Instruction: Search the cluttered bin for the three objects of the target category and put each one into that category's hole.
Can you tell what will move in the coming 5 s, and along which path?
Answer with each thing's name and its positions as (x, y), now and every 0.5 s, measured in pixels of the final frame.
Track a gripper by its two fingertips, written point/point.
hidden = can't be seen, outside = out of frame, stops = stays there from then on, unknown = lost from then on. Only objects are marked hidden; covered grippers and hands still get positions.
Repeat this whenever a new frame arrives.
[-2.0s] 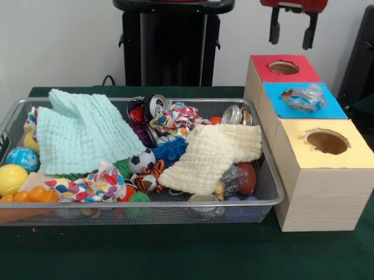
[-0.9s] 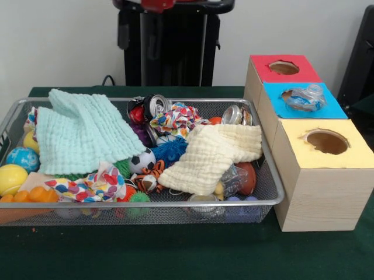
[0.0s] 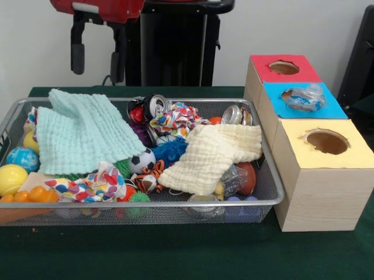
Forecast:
robot gripper: (78, 73)/(117, 82) (110, 89)/(153, 98) (162, 107)/(207, 114) (208, 124)/(251, 131) (195, 135)/(233, 142) (194, 150)/(231, 157) (193, 164)/(231, 170) (194, 177)/(230, 184) (205, 183)/(239, 189) (226, 172)/(260, 178) (211, 184)/(243, 191)

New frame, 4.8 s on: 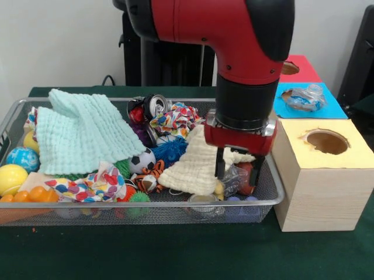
cream cloth: (210, 156) (210, 157) (216, 154) (220, 153) (216, 153) (209, 151) (200, 148) (203, 144) (202, 148) stops
crushed clear plastic bottle: (228, 177) (228, 177) (236, 170) (243, 166) (235, 167) (216, 167) (190, 162) (189, 152) (188, 174) stops
yellow plush duck: (210, 188) (210, 188) (209, 189) (209, 190) (209, 189) (200, 187) (181, 186) (207, 199) stops
crushed silver can: (204, 205) (204, 205) (202, 205) (202, 205) (202, 205) (193, 205) (167, 204) (175, 204) stops
brown toy football: (243, 177) (243, 177) (243, 177) (243, 177) (241, 177) (238, 178) (233, 178) stops
robot gripper: (219, 178)/(253, 185) (198, 191)/(227, 199) (217, 176)/(248, 184) (225, 173)/(256, 181) (216, 175)/(245, 183) (190, 175)/(218, 184) (148, 168)/(175, 180) (143, 149)/(169, 161) (179, 99)/(210, 109) (192, 92)/(224, 101) (173, 127)/(205, 136)

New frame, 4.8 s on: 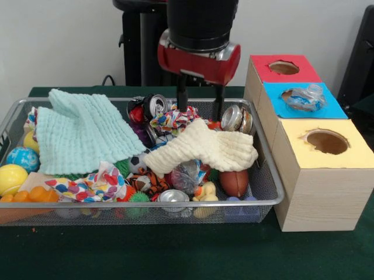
cream cloth: (202, 148) (202, 148) (202, 148) (201, 149) (202, 151) (211, 151) (214, 149) (212, 125) (197, 101) (183, 90) (177, 133)
crushed clear plastic bottle: (188, 174) (188, 174) (188, 174) (186, 177) (186, 179) (198, 180) (203, 176) (198, 142) (183, 106) (168, 91) (182, 164)
yellow plush duck: (205, 199) (205, 199) (205, 199) (205, 199) (210, 198) (214, 197) (215, 195) (212, 197) (211, 198) stops
brown toy football: (234, 178) (234, 178) (234, 178) (234, 178) (234, 179) (239, 179) (239, 179) (238, 177) (238, 176) stops
robot gripper: (182, 111)/(216, 121) (158, 150)/(189, 160) (173, 154)/(203, 162) (172, 162)/(201, 169) (174, 166)/(203, 173) (196, 166)/(213, 171) (204, 161)/(216, 164) (199, 126)/(212, 129) (184, 87)/(198, 91) (168, 70)/(183, 75) (162, 65)/(191, 70)

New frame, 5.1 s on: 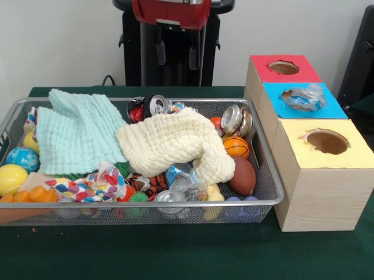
crushed clear plastic bottle: (186, 183) (186, 183) (186, 183) (186, 183) (186, 183) (186, 183) (186, 183) (188, 184) (194, 185) (191, 184) (191, 184)
robot gripper: (161, 64)/(194, 69) (175, 75)/(206, 80) (157, 91)/(193, 98) (132, 120)/(169, 127) (137, 155)/(171, 161) (151, 160)/(183, 166) (160, 161)/(191, 167) (171, 167)/(200, 171) (175, 170)/(205, 174) (174, 167)/(205, 172) (166, 165)/(198, 169)

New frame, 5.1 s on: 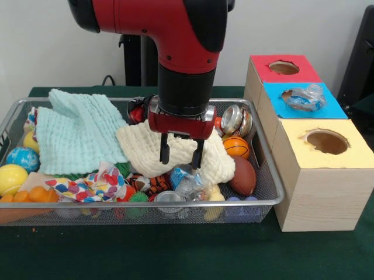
cream cloth: (176, 145) (176, 146) (176, 151) (176, 151) (180, 148) (179, 141) (182, 128) (195, 81) (195, 113) (193, 130) (196, 142)
crushed clear plastic bottle: (191, 184) (189, 185) (179, 190) (179, 192) (180, 164) (181, 127) (187, 101) (203, 50) (210, 73) (212, 86) (228, 149)
crushed silver can: (170, 204) (170, 204) (152, 204) (150, 204) (162, 204) (168, 204) stops
green spiky ball: (138, 205) (138, 205) (123, 208) (121, 208) (125, 209) stops
robot gripper: (164, 164)/(196, 169) (159, 171)/(190, 175) (163, 179)/(176, 181) (163, 180)/(173, 182) (164, 147)/(174, 149) (165, 108)/(175, 110) (171, 81)/(181, 83) (186, 31)/(197, 33) (193, 57)/(203, 59) (195, 52)/(205, 53) outside

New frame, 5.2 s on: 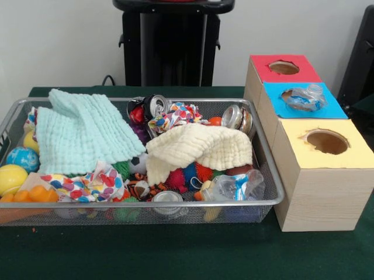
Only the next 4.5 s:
robot gripper: outside (183, 63)/(193, 64) (203, 93)/(216, 95) (202, 116)/(237, 121) (177, 149)/(215, 156) (179, 174)/(215, 181) (206, 179)/(242, 184) (201, 183)/(236, 189) (185, 182)/(217, 190) (216, 158)/(249, 166)

